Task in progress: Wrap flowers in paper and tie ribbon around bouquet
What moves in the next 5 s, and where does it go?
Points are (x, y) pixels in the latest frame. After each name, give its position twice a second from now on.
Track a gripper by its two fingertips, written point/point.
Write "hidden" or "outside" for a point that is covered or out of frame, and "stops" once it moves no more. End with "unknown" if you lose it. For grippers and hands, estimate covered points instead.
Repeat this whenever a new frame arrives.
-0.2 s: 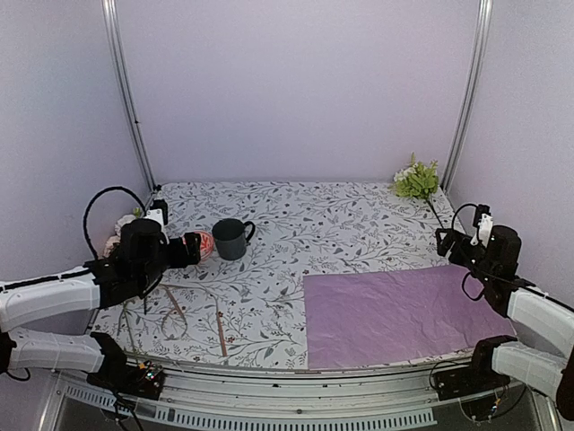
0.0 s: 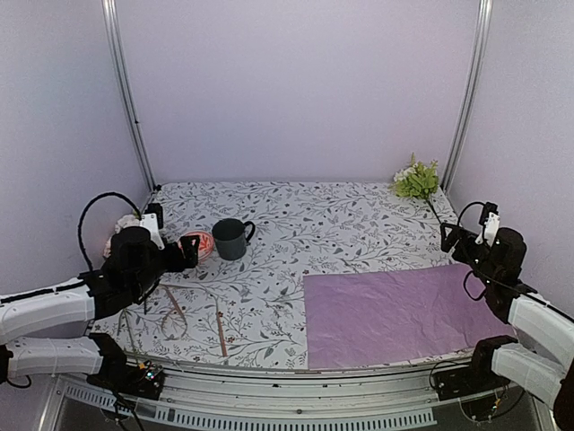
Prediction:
red patterned bowl: (197, 245) (198, 240) (198, 235) (198, 230) (199, 225) (199, 221) (199, 216) (200, 211) (200, 206) (200, 201) (201, 196)
robot's left gripper: (167, 241)/(199, 238) (200, 234)/(225, 238) (191, 281)/(197, 281) (195, 280)/(197, 280) (199, 267)/(199, 267) (191, 271)/(191, 271) (194, 262)/(194, 262) (201, 240)/(201, 240) (194, 220)/(194, 220) (192, 222)/(192, 222) (207, 248)/(207, 248)
robot's right gripper: (442, 224)/(467, 235) (427, 218)/(446, 222) (423, 214)/(441, 215) (424, 210)/(442, 211) (424, 210)/(442, 210) (424, 209)/(443, 209) (426, 208)/(445, 207) (430, 201)/(449, 200) (430, 201)/(451, 200) stops

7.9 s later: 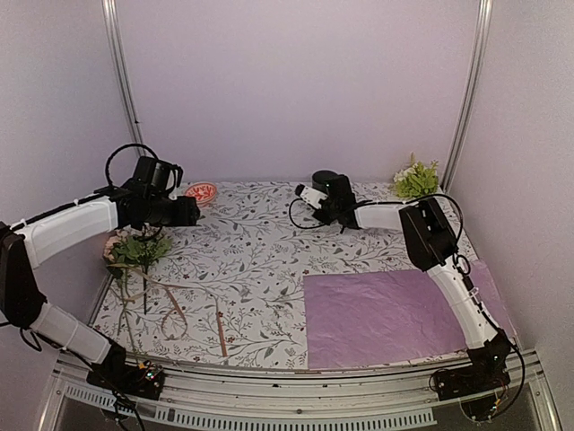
dark gray mug: (326, 186) (330, 182) (335, 178) stops
purple and pink wrapping paper: (404, 314) (404, 314) (404, 314) (404, 314) (404, 314) (395, 311) (352, 308) (313, 302) (309, 296) (306, 296) (304, 296)
robot's left gripper: (177, 215)/(199, 214) (169, 221)/(192, 219) (183, 201)/(206, 204) (191, 188)/(217, 192) (190, 195)/(218, 202) (211, 201)/(236, 214) (244, 228)/(264, 244) (253, 243)/(271, 259) (253, 261)/(266, 272) (261, 272)/(273, 281) (263, 274)/(275, 283)
robot's right gripper: (317, 203)/(319, 201) (334, 193)/(337, 189) (338, 166)/(346, 159) (384, 211)/(410, 208) (425, 253)/(455, 264) (422, 276)/(447, 290) (356, 263)/(380, 268) (306, 234)/(324, 236) (373, 250)/(393, 255) (358, 246)/(374, 253) (373, 257)/(384, 266)

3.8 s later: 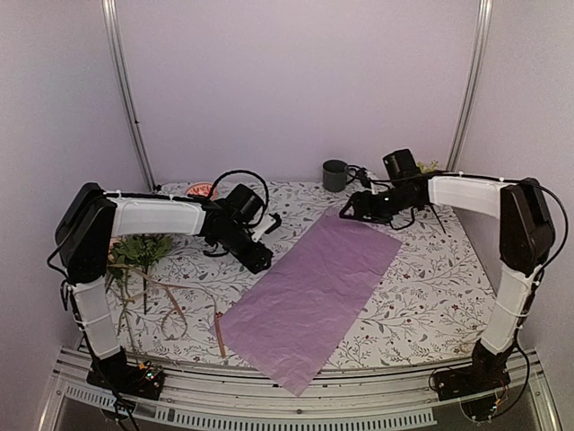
purple and pink wrapping paper: (310, 296) (307, 296) (305, 296) (304, 296) (304, 296) (304, 296) (304, 296) (305, 295) (306, 294) (309, 288) (319, 276)
robot's left gripper: (251, 252)/(269, 268) (255, 270)/(267, 280) (263, 274)/(275, 283) (263, 274)/(275, 283) (263, 274)/(275, 283) (263, 274)/(275, 283) (262, 274)/(274, 283) (262, 274)/(274, 283) (262, 274)/(274, 283) (265, 268)/(276, 278) (321, 222)/(339, 265)
robot's right gripper: (340, 216)/(359, 220) (365, 254)/(383, 259) (363, 236)/(379, 243) (372, 274)/(380, 285) (369, 267)/(375, 278) (369, 266)/(376, 276) (372, 266)/(379, 278) (369, 265)/(375, 275) (362, 260)/(367, 270) (356, 250)/(356, 250) (355, 206)/(355, 207)

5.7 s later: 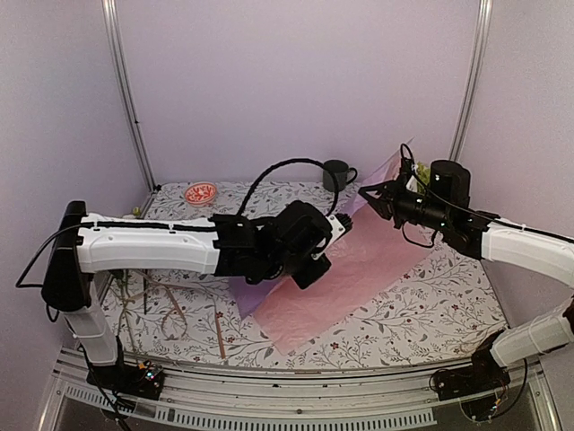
purple and pink wrapping paper: (334, 259) (321, 254) (316, 294) (310, 295) (306, 292) (306, 296) (309, 295) (312, 295) (313, 294) (317, 291) (317, 291)
robot's left gripper: (319, 255)/(319, 255) (284, 191)/(284, 191) (249, 246)/(249, 246) (233, 258)/(233, 258) (234, 248)/(234, 248) (238, 246)/(238, 246) (235, 224)/(250, 237) (223, 223)/(236, 232) (224, 263)/(236, 271) (228, 253)/(241, 262) (202, 181)/(233, 194)
robot's right gripper: (359, 191)/(359, 192) (382, 133)/(396, 140) (361, 204)/(383, 203) (362, 238)/(385, 235) (371, 257)/(392, 255) (381, 269)/(403, 267) (386, 263)/(409, 261) (372, 248)/(391, 247) (384, 256)/(403, 255) (386, 251)/(405, 252) (410, 175)/(438, 181)

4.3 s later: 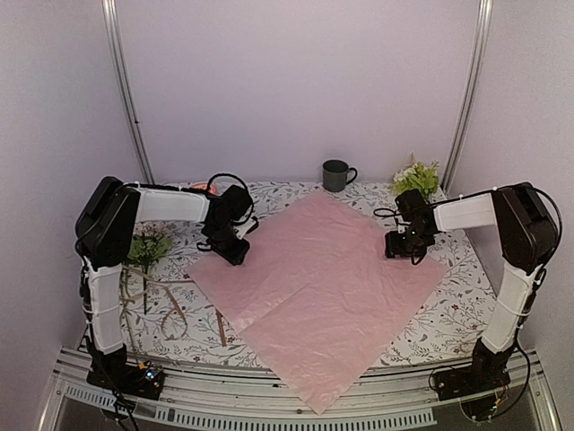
green and white flower bunch: (418, 183) (418, 183) (418, 183) (418, 182) (424, 126) (325, 153) (300, 146) (316, 138) (318, 161) (313, 194) (308, 226)
robot's left gripper: (230, 256)/(241, 263) (218, 196)/(244, 211) (201, 183)/(232, 197) (205, 191)/(234, 206) (203, 188)/(233, 202) (202, 190)/(232, 203) (219, 173)/(236, 189) (231, 174)/(245, 204) (231, 175)/(246, 205) (234, 179)/(249, 207) (236, 181)/(251, 210)
robot's right gripper: (387, 253)/(406, 253) (395, 191)/(421, 196) (423, 197)/(444, 199) (430, 208)/(431, 208) (426, 163)/(428, 163) (318, 199)/(319, 199) (315, 194)/(315, 194) (327, 185)/(328, 184) (341, 170)/(342, 168) (314, 221)/(316, 221) (310, 263)/(311, 263)

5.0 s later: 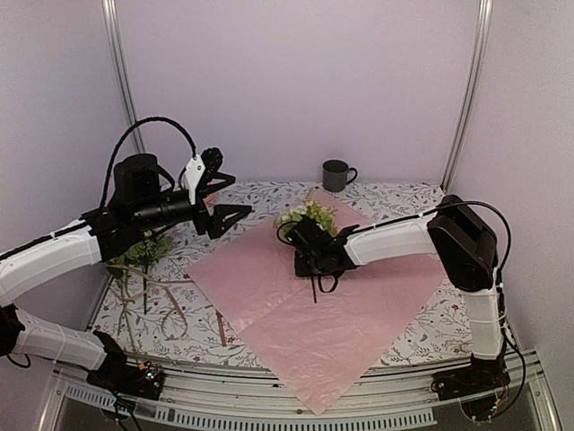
pale pink and lilac flower bunch: (143, 244) (143, 244) (143, 244) (143, 244) (143, 244) (143, 244) (141, 242) (138, 180) (187, 115) (242, 92) (267, 86)
tan ribbon: (174, 307) (174, 307) (174, 307) (174, 307) (174, 307) (174, 307) (174, 305) (173, 289) (168, 299) stops
robot's left gripper: (236, 181)/(251, 210) (234, 180)/(251, 210) (214, 171)/(241, 190) (140, 238)/(165, 233) (140, 265)/(155, 260) (145, 267)/(160, 264) (149, 263)/(149, 263) (149, 212)/(149, 212) (191, 154)/(191, 154) (267, 144)/(267, 144) (277, 148)/(277, 148)
robot's right gripper: (310, 263)/(311, 263) (293, 264)/(321, 263) (293, 228)/(331, 228) (321, 234)/(356, 228) (329, 231)/(362, 226) (332, 228)/(364, 224) (329, 229)/(361, 225) (326, 217)/(356, 211) (313, 196)/(325, 177) (281, 201)/(279, 173) (277, 183)/(277, 182)

